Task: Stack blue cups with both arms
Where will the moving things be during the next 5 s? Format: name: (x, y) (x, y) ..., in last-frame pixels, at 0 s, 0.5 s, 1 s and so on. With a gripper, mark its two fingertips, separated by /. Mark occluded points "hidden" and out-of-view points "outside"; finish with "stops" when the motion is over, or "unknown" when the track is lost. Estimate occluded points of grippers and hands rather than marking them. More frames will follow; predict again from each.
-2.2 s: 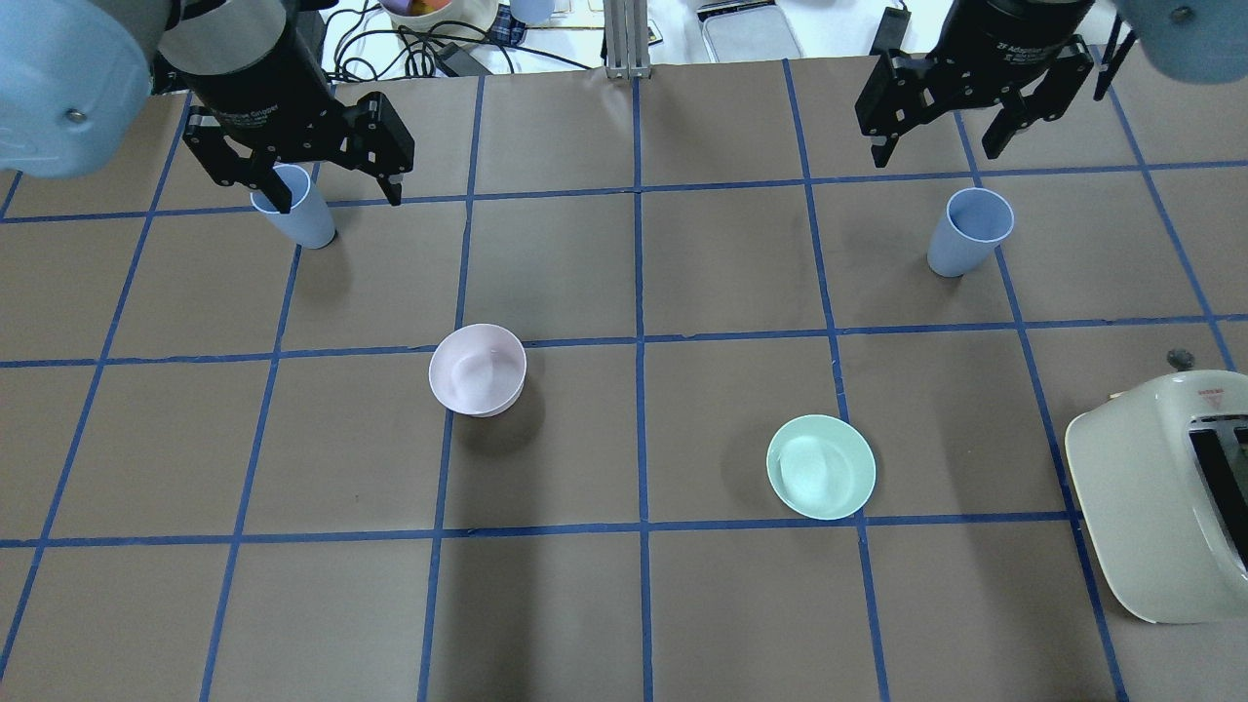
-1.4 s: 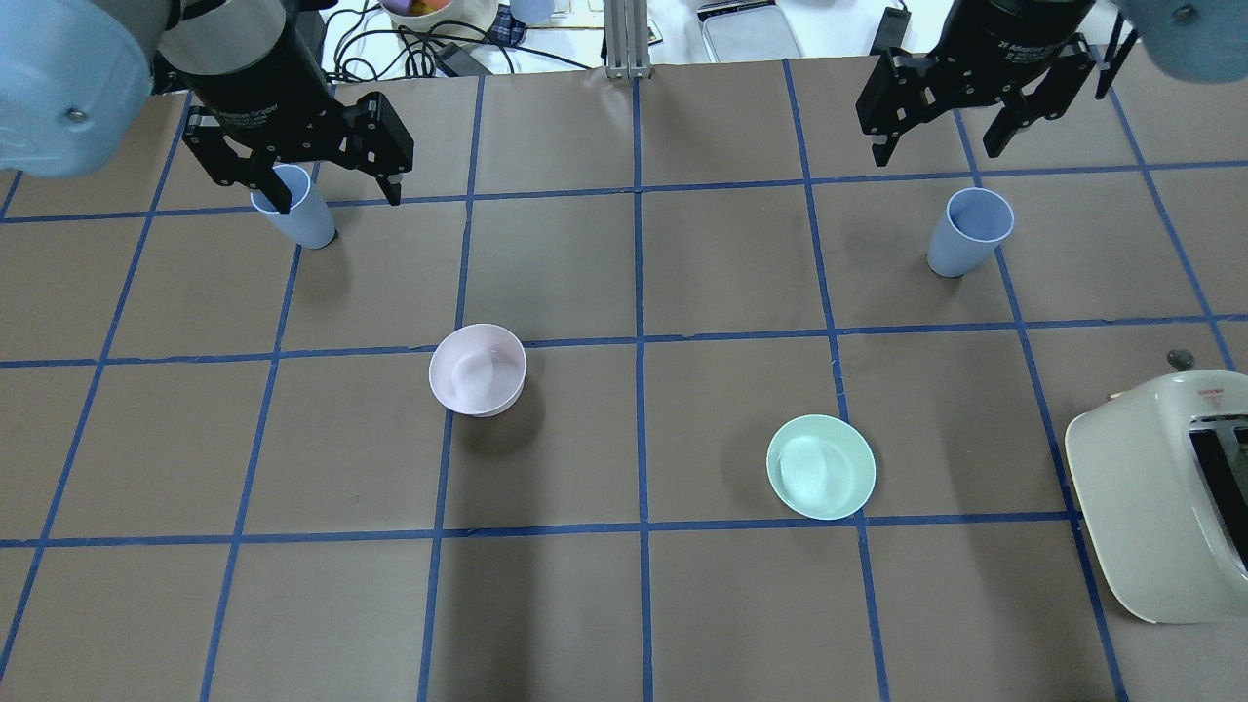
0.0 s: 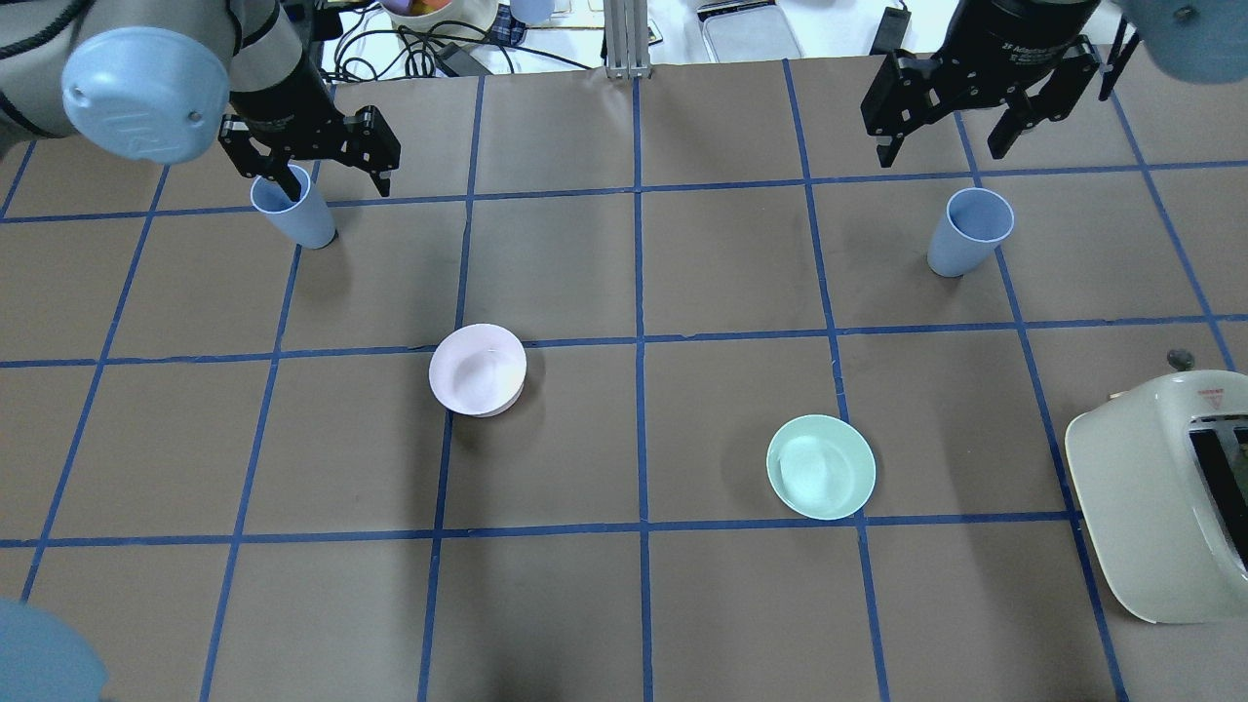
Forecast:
blue cup: (294, 207) (294, 207) (294, 207) (294, 207) (298, 205) (333, 183) (459, 195) (609, 217) (634, 225) (639, 230) (643, 234)
robot's left gripper: (301, 195)/(383, 190) (294, 212)/(362, 205) (294, 185)/(357, 179) (291, 188)/(349, 183) (315, 191)/(325, 190) (341, 166)/(344, 166) (498, 158)/(501, 158) (645, 187)/(647, 186) (669, 211)/(671, 210) (645, 217)/(665, 212) (586, 194)/(657, 180)
robot's right gripper: (887, 159)/(989, 151) (887, 158)/(989, 151) (886, 156)/(988, 148) (887, 159)/(988, 152) (884, 163)/(985, 155) (887, 160)/(988, 153) (890, 159)/(993, 152) (895, 158)/(998, 152) (899, 159)/(1002, 153) (904, 165)/(1008, 159) (910, 162)/(1013, 157)

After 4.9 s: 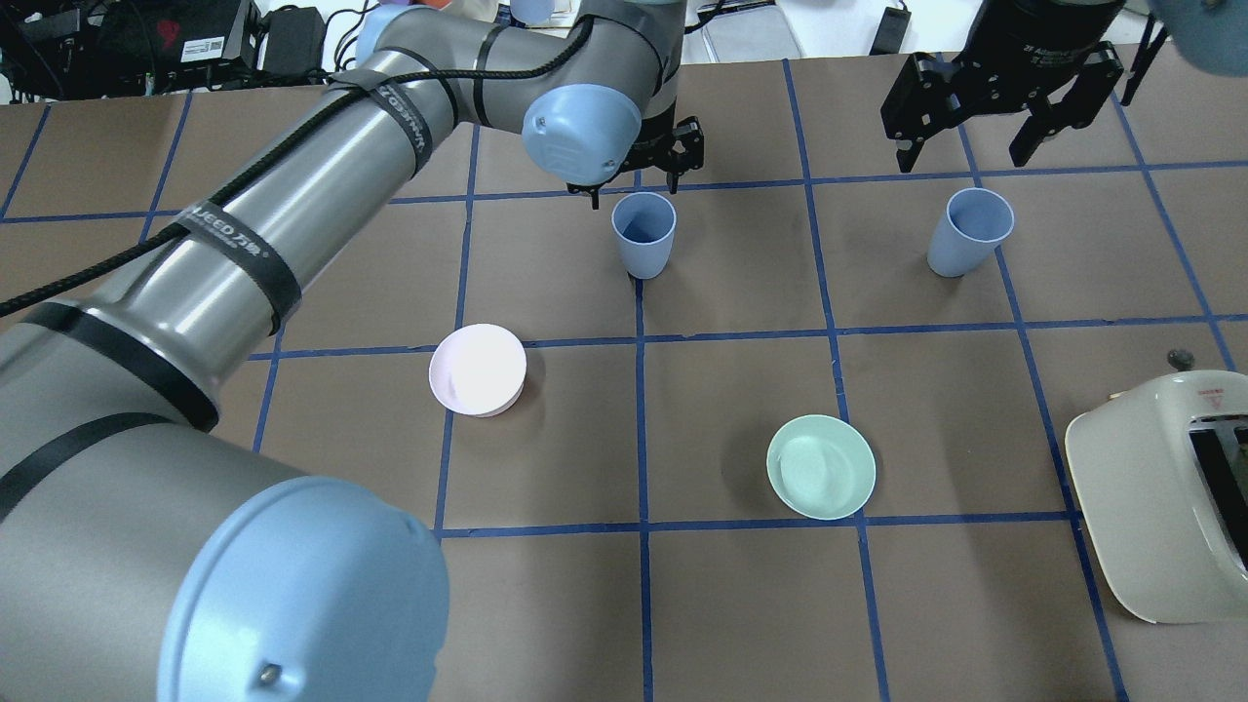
blue cup: (969, 230) (969, 230) (969, 230) (969, 230) (969, 230) (969, 225) (930, 193) (868, 156) (725, 145) (659, 163) (642, 178)
robot's left gripper: (595, 199)/(663, 184) (484, 156)/(568, 149) (409, 159)/(499, 151) (358, 203)/(452, 193) (330, 202)/(426, 193) (324, 200)/(420, 191) stops
robot's right gripper: (908, 163)/(1011, 158) (964, 151)/(1056, 154) (990, 177)/(1069, 181) (988, 207)/(1059, 215) (987, 234)/(1030, 239) (1004, 226)/(1009, 226) (1008, 190)/(1011, 191) (901, 151)/(905, 152) (759, 149)/(763, 150) (683, 169)/(686, 170) (674, 179)/(678, 180)

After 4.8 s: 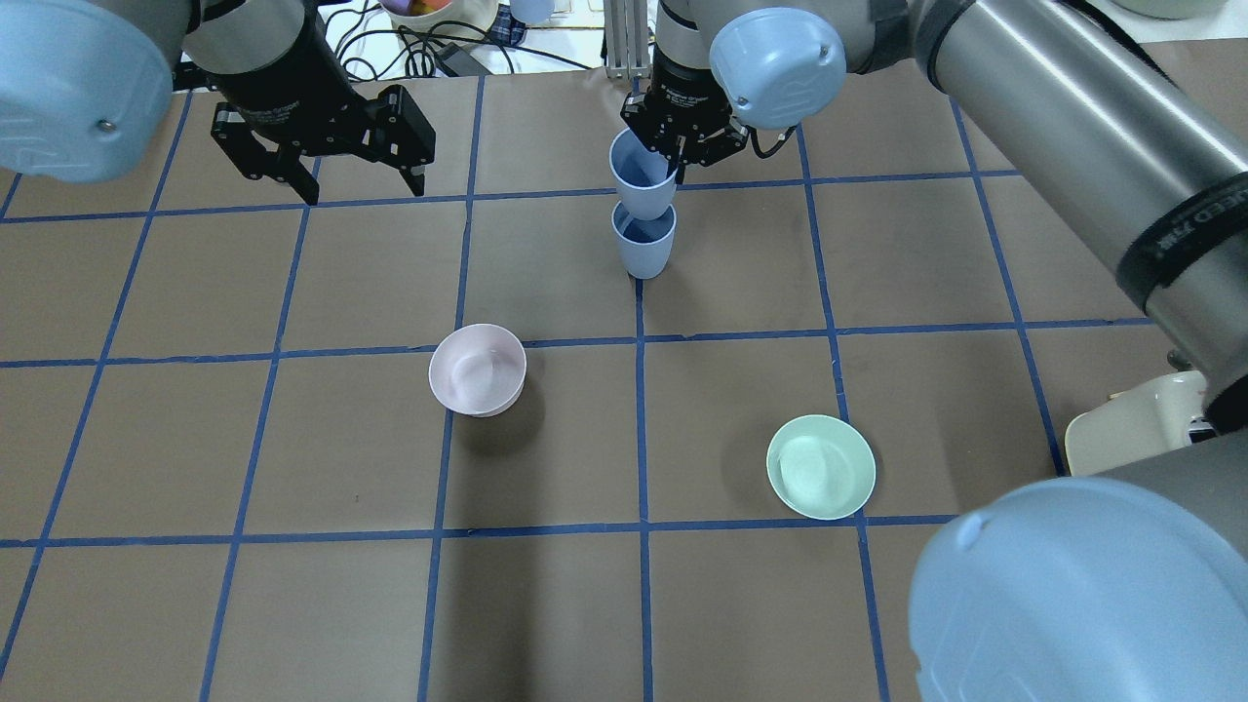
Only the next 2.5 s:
blue cup: (643, 174) (640, 188) (642, 211) stops
robot's right gripper: (677, 176)/(681, 177) (672, 188)/(675, 189) (668, 185)/(688, 190) (757, 112)/(819, 118) (853, 113)/(951, 109) (870, 156)/(972, 150)

